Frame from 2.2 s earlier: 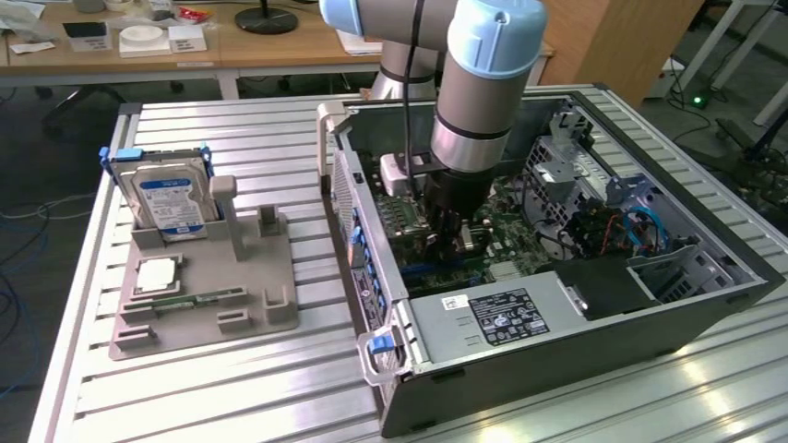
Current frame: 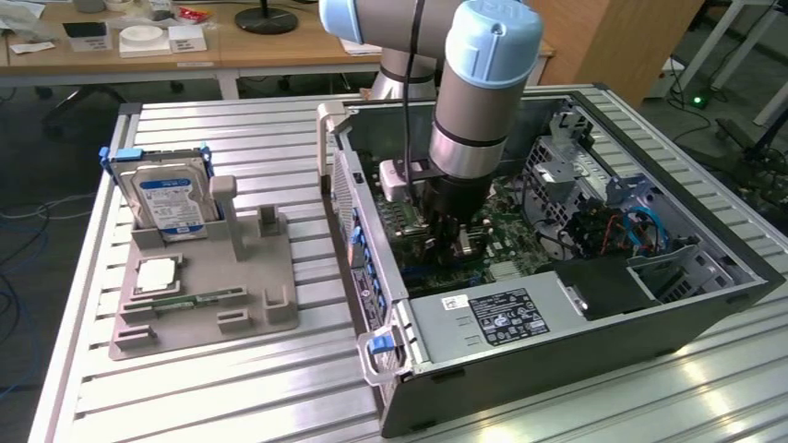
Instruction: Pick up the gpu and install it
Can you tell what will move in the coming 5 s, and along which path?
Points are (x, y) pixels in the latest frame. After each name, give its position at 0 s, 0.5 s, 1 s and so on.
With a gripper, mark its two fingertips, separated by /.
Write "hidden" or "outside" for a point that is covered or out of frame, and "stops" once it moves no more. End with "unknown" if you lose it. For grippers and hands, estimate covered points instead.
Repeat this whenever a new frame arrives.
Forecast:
gripper: (434, 257)/(439, 267) (434, 257)/(439, 267) (433, 258)/(438, 268) (432, 260)/(436, 271) (432, 260)/(436, 271) (431, 258)/(436, 270) (434, 249)/(440, 263) (437, 239)/(443, 254) (440, 230)/(446, 245) (441, 230)/(447, 243) (443, 235)/(444, 237)

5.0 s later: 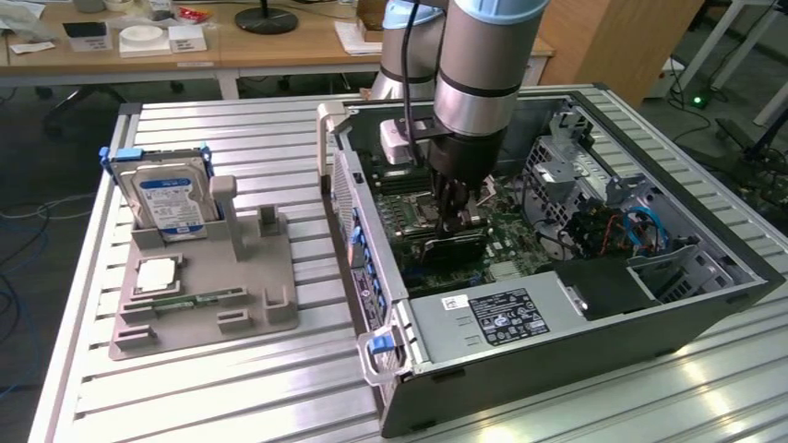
gripper: (443, 235)/(444, 237) (444, 236)/(444, 236) (444, 236)/(444, 236) (444, 236)/(444, 236) (442, 236)/(442, 236) (443, 234)/(443, 234) (443, 233)/(443, 233) (440, 234)/(440, 234) (435, 234)/(435, 234) (432, 233)/(432, 233) (424, 233)/(424, 233)

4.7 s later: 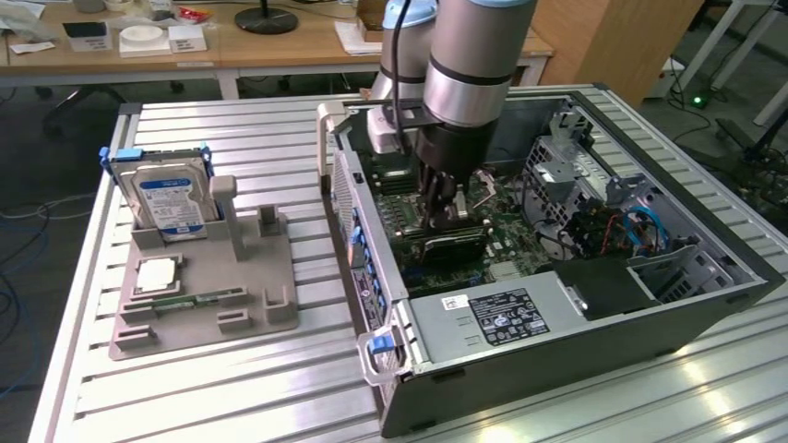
gripper: (429, 233)/(429, 233) (420, 232)/(420, 233) (410, 233)/(410, 233) (402, 233)/(402, 233) (401, 233)/(401, 233) (392, 232)/(392, 232) (389, 232)/(389, 232) (386, 235)/(386, 236) (387, 236)/(388, 236) (396, 236)/(396, 236) (406, 237)/(406, 237)

